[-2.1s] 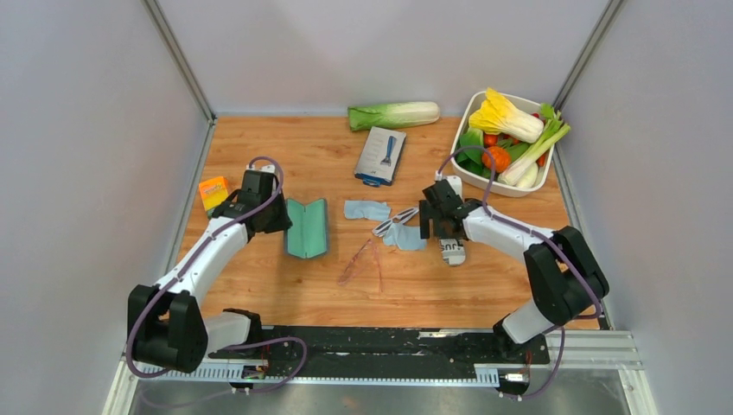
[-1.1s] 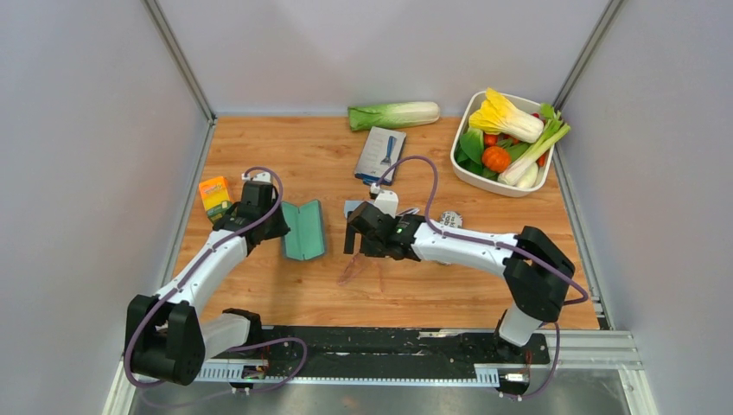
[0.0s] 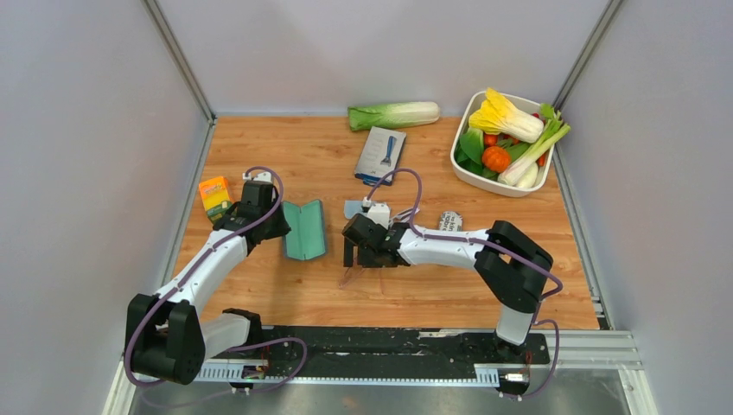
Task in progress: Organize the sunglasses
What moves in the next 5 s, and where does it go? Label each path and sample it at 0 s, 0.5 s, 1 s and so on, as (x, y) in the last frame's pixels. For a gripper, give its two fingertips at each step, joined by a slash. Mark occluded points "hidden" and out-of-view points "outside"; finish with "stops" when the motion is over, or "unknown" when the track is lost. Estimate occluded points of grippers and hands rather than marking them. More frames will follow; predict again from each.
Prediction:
green glasses case: (304, 230) (304, 230) (305, 232) (305, 220) (305, 208) (300, 204) stops
pink sunglasses: (360, 263) (356, 267) (356, 265) (356, 265) (356, 265) (356, 265) (356, 265) (359, 263) (376, 253) (396, 241) hidden
light blue cleaning cloth: hidden hidden hidden hidden (405, 237) (404, 234) (402, 227) (405, 223) (411, 222) (407, 235) (377, 271)
robot's left gripper: (284, 227)/(286, 226) (284, 227)/(287, 227) (285, 229)/(287, 228) (287, 222)/(290, 221) (283, 201)/(286, 201) (276, 198)/(295, 194) (303, 224)/(322, 224) (334, 267)/(349, 268) (367, 259)/(380, 260) (373, 250)/(386, 252) (319, 246)/(335, 246)
robot's right gripper: (350, 261)/(379, 261) (354, 262)/(370, 263) (352, 248)/(370, 248) (379, 226)/(402, 226) (396, 241)/(413, 240) (399, 244)/(403, 244) (398, 234)/(398, 234) (407, 232)/(407, 232) (414, 231)/(414, 231) (421, 243)/(421, 243) (367, 282)/(389, 270)

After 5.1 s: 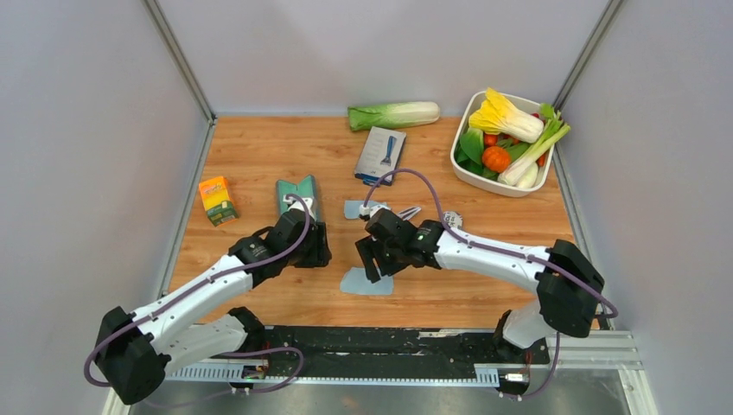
light blue cleaning cloth: (368, 281) (368, 281) (368, 281) (368, 281) (389, 268) (396, 265) (404, 264) (409, 260) stops
robot's left gripper: (314, 255)/(330, 255) (320, 259)/(334, 260) (321, 259)/(334, 260) (321, 258)/(334, 260) (341, 255)/(353, 258) (368, 239)/(379, 247) (392, 234)/(399, 245) (394, 248)/(399, 258) (400, 245)/(404, 255) (405, 239)/(409, 249) (397, 259)/(400, 267)
robot's right gripper: (369, 276)/(389, 266) (387, 271)/(397, 266) (388, 271)/(395, 267) (389, 268)/(389, 268) (407, 248)/(407, 248) (413, 249)/(413, 249) (418, 248)/(418, 248) (417, 245)/(417, 245) stops

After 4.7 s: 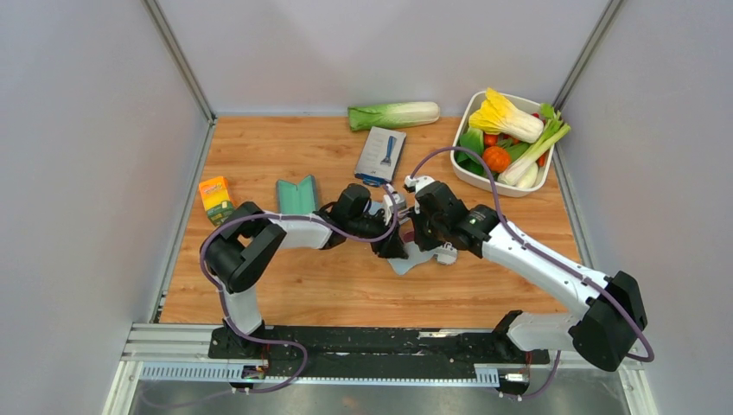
green glasses case: (298, 203) (298, 203) (298, 203) (298, 203) (298, 203) (299, 201) (324, 215) (333, 238) (332, 244) stops
light blue cleaning cloth: (410, 256) (410, 256) (410, 256) (410, 256) (410, 256) (410, 256) (410, 256) (409, 256) (402, 252) (388, 248) (346, 252)
robot's left gripper: (405, 248)/(409, 257) (396, 257)/(399, 263) (392, 254)/(397, 263) (351, 218)/(368, 226) (268, 210)/(289, 203) (274, 209)/(282, 206) (302, 210)/(303, 210) (317, 229)/(317, 230) (311, 230)/(320, 236) (304, 208)/(326, 215) (277, 212)/(300, 211)
robot's right gripper: (416, 241)/(416, 241) (417, 240)/(417, 240) (417, 240)/(417, 240) (416, 241)/(416, 241) (415, 241)/(415, 241) (414, 241)/(414, 241) (414, 243)/(414, 243) (412, 244)/(412, 244) (407, 243)/(407, 243) (387, 234)/(387, 234) (346, 236)/(346, 236)

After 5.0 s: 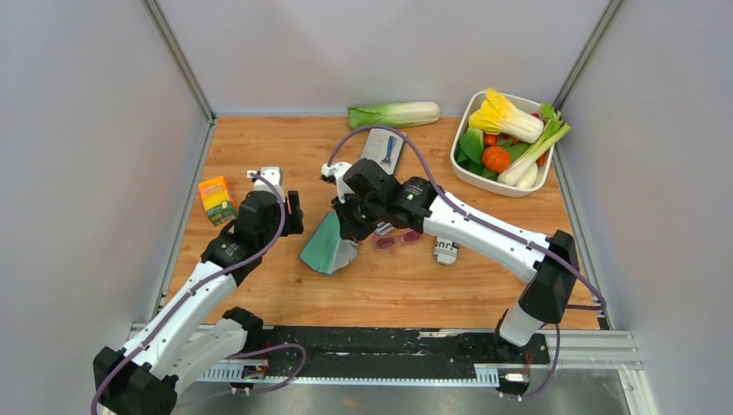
light blue cleaning cloth: (342, 252) (327, 252) (321, 257) (321, 254) (326, 246) (331, 241) (332, 241) (334, 238) (336, 236) (338, 234) (340, 232)
robot's left gripper: (277, 212)/(300, 212) (279, 223)/(299, 221) (285, 231)/(303, 230) (297, 242)/(311, 244) (304, 246)/(317, 248) (312, 245)/(323, 248) (314, 241)/(323, 244) (318, 243)/(327, 246) stops
robot's right gripper: (343, 236)/(343, 236) (323, 238)/(323, 238) (319, 242)/(319, 242) (319, 239)/(319, 239) (325, 231)/(325, 231) (330, 225)/(330, 225) (331, 224)/(331, 224) (333, 222)/(333, 222) (336, 219)/(336, 219) stops

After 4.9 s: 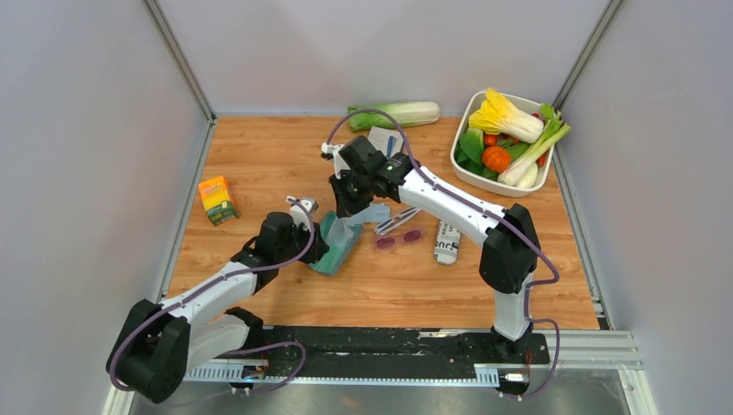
light blue cleaning cloth: (340, 232) (340, 232) (340, 232) (340, 232) (340, 232) (338, 232) (337, 237) (336, 241) (331, 242) stops
robot's left gripper: (322, 245)/(328, 247) (320, 239)/(328, 242) (322, 242)/(330, 245) (326, 241)/(331, 243) (328, 240)/(328, 240) (322, 244)/(322, 244) (321, 252)/(321, 252) (321, 263)/(321, 263) (315, 258)/(315, 258) (313, 255)/(313, 255) (309, 256)/(309, 256)

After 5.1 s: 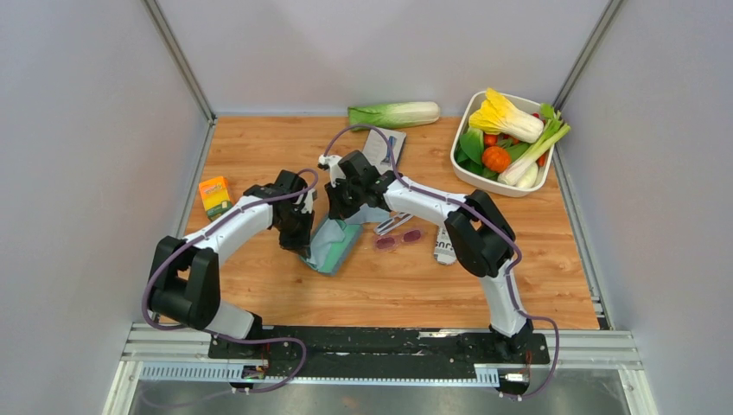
robot's left gripper: (309, 256)/(309, 256) (309, 253)/(309, 253) (307, 251)/(307, 251) (303, 252)/(308, 252) (298, 244)/(305, 244) (283, 228)/(305, 229) (276, 221)/(300, 221) stops
robot's right gripper: (331, 216)/(331, 216) (332, 214)/(332, 214) (332, 212)/(332, 212) (330, 211)/(332, 210) (331, 211)/(335, 208) (377, 201)/(390, 198) (395, 204)/(409, 209) (388, 205)/(410, 218) (392, 211)/(410, 224) (395, 213)/(403, 221) (404, 205)/(410, 211)

